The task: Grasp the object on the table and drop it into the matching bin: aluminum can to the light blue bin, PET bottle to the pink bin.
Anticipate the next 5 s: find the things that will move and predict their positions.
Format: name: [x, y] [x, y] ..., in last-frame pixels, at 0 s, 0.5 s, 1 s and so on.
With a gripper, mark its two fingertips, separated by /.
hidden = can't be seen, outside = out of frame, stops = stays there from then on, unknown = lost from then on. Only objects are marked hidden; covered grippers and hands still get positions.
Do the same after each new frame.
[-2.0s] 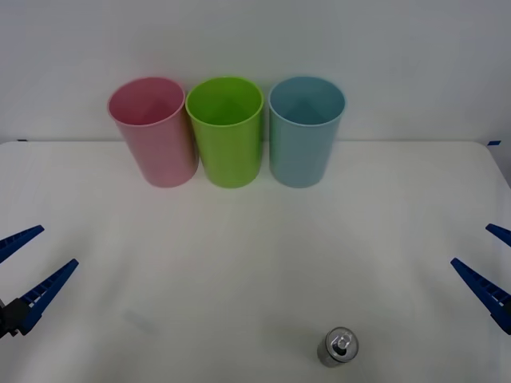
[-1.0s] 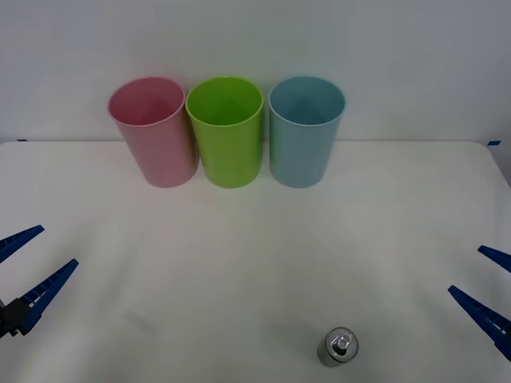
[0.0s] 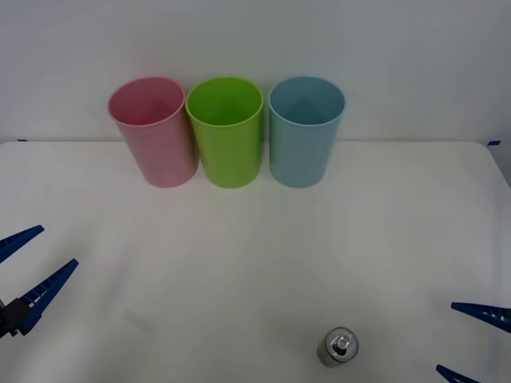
aluminum can: [338, 347] [338, 347] [338, 347] [338, 347] [338, 347] [338, 347] [337, 348] [336, 349] [331, 346] [334, 321] [361, 272]
robot's right gripper: [442, 364]/[455, 307] outside/[425, 322] outside/[397, 327] outside/[375, 330] outside/[352, 327] [319, 381]/[332, 323] [308, 377]/[323, 320] [311, 364]/[320, 331] [314, 344]/[315, 340] [315, 317]/[317, 313] [342, 264]/[343, 260]

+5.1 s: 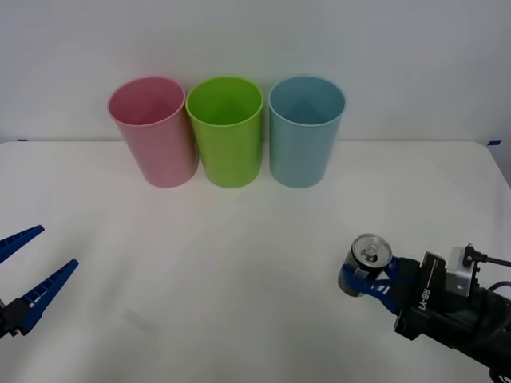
aluminum can: [364, 265] [361, 197] [355, 132] [334, 88] [325, 66] [319, 61] hidden hidden hidden hidden hidden
robot's right gripper: [345, 254]/[347, 251] [357, 182]/[359, 179] [338, 118]/[340, 116] [319, 71]/[322, 70] [314, 52]/[317, 52] [309, 48]/[312, 48] [302, 50]/[315, 48] [286, 54]/[330, 45] [294, 68]/[339, 56] [309, 103]/[353, 84] [335, 167]/[375, 137]

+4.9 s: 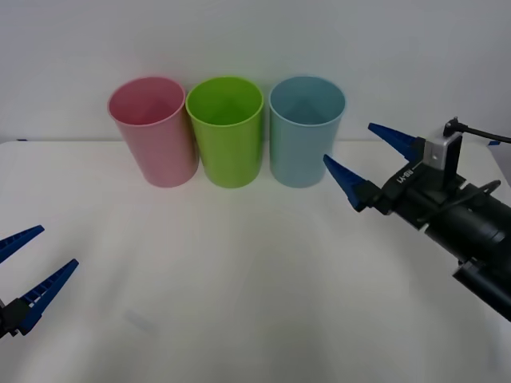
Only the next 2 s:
robot's right gripper: [330, 158]/[371, 129] [369, 219]/[406, 180] [412, 273]/[446, 229] [443, 308]/[479, 264] [450, 321]/[487, 278]

